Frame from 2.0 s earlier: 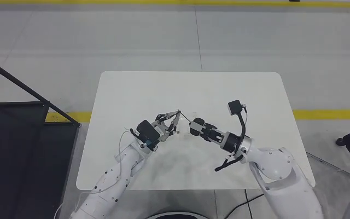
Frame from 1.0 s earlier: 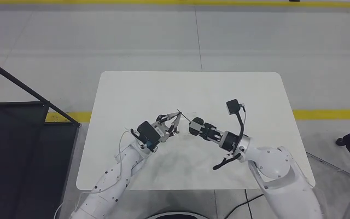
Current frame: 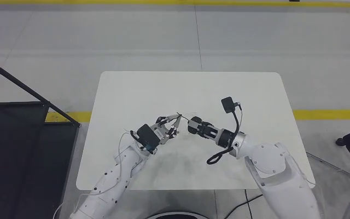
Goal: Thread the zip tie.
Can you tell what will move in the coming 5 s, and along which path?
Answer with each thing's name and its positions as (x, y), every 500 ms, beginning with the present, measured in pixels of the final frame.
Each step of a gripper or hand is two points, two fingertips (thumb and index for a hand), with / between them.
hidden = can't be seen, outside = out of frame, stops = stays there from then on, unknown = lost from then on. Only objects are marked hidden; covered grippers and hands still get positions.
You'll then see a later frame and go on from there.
black zip tie: (187, 119) (187, 120) (187, 120) (188, 119) (180, 114) (178, 112) (177, 109) stops
black zip tie: (177, 119) (177, 119) (178, 119) (178, 119) (175, 114) (175, 113) (176, 113) stops
robot's left gripper: (181, 113)/(181, 114) (181, 114)/(181, 114) (182, 114)/(182, 114) (183, 114)/(183, 115) (175, 107)/(176, 108) (174, 106)/(174, 106) (176, 105)/(177, 105) stops
robot's right gripper: (188, 122)/(188, 122) (188, 123)/(188, 123) (188, 123)/(189, 123) (189, 121)/(189, 121) (192, 120)/(196, 121) (199, 121)/(203, 123) (205, 129)/(202, 124) (197, 124)/(197, 118) (183, 123)/(186, 118) (180, 124)/(182, 120) (180, 123)/(182, 119)

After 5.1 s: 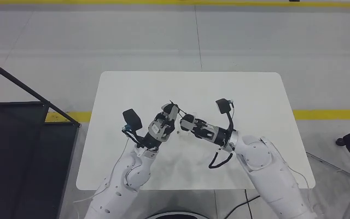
black zip tie: (178, 108) (178, 107) (178, 108) (179, 108) (179, 108) (174, 102) (177, 87) (182, 101) (183, 103) (183, 106) (180, 106)
black zip tie: (179, 114) (179, 113) (179, 114) (179, 114) (179, 114) (181, 113) (187, 103) (195, 117) (196, 120) (195, 124) (194, 125)
robot's left gripper: (176, 104)/(176, 104) (176, 103)/(176, 104) (176, 103)/(176, 103) (176, 104)/(176, 104) (176, 104)/(176, 104) (171, 100)/(183, 109) (168, 103)/(180, 114) (158, 101)/(167, 111) (165, 104)/(169, 111) (183, 121)/(165, 112) (185, 123)/(161, 111)
robot's right gripper: (180, 122)/(181, 119) (181, 120)/(181, 120) (181, 120)/(182, 118) (181, 119)/(182, 118) (182, 119)/(182, 119) (183, 118)/(183, 118) (191, 114)/(191, 114) (202, 127)/(202, 127) (203, 130)/(203, 130) (204, 132)/(204, 132) (203, 133)/(203, 133)

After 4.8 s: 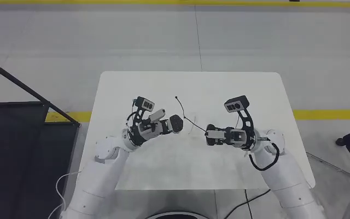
black zip tie: (182, 107) (178, 106) (176, 105) (176, 104) (177, 100) (179, 99) (185, 105) (188, 119) (188, 131) (187, 136) (186, 128)
black zip tie: (195, 125) (192, 125) (190, 125) (190, 123) (191, 120) (191, 121) (193, 121) (201, 123) (208, 126) (210, 128) (206, 125)
human hand: outside outside outside outside outside outside outside (308, 136)/(305, 139) (285, 142)/(280, 146) (289, 150)/(284, 154) (297, 151)/(292, 155)
robot's left gripper: (182, 122)/(161, 111) (185, 120)/(166, 109) (187, 118)/(175, 111) (185, 117)/(175, 111) (184, 117)/(176, 111) (181, 114)/(180, 113) (180, 115)/(180, 114) (182, 124)/(182, 124) (179, 134)/(179, 134) (178, 140)/(178, 140) (179, 138)/(171, 135)
robot's right gripper: (206, 133)/(205, 133) (200, 133)/(200, 133) (200, 133)/(200, 133) (201, 129)/(200, 129) (201, 128)/(201, 128) (200, 129)/(200, 129) (203, 126)/(203, 126) (212, 126)/(212, 126) (221, 124)/(221, 124) (223, 125)/(222, 125) (217, 127)/(217, 127)

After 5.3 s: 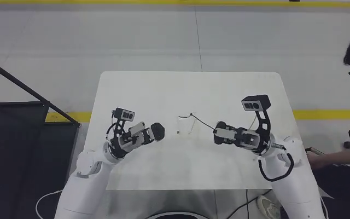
black zip tie: (185, 117) (195, 109) (186, 113) (196, 115) (196, 116) (196, 118) (194, 119) stops
black zip tie: (203, 122) (205, 113) (188, 120) (191, 124) (189, 126) (187, 128) (183, 128) stops
robot's left gripper: (164, 129)/(141, 124) (157, 125)/(134, 120) (149, 118)/(127, 112) stops
robot's right gripper: (214, 131)/(214, 131) (212, 123)/(212, 123) (192, 129)/(193, 129) (192, 131)/(192, 131) (194, 134)/(194, 134) (190, 136)/(190, 136) (189, 136)/(189, 136) (185, 137)/(190, 133) (183, 139)/(193, 130) (180, 132)/(215, 116) (189, 128)/(227, 115)

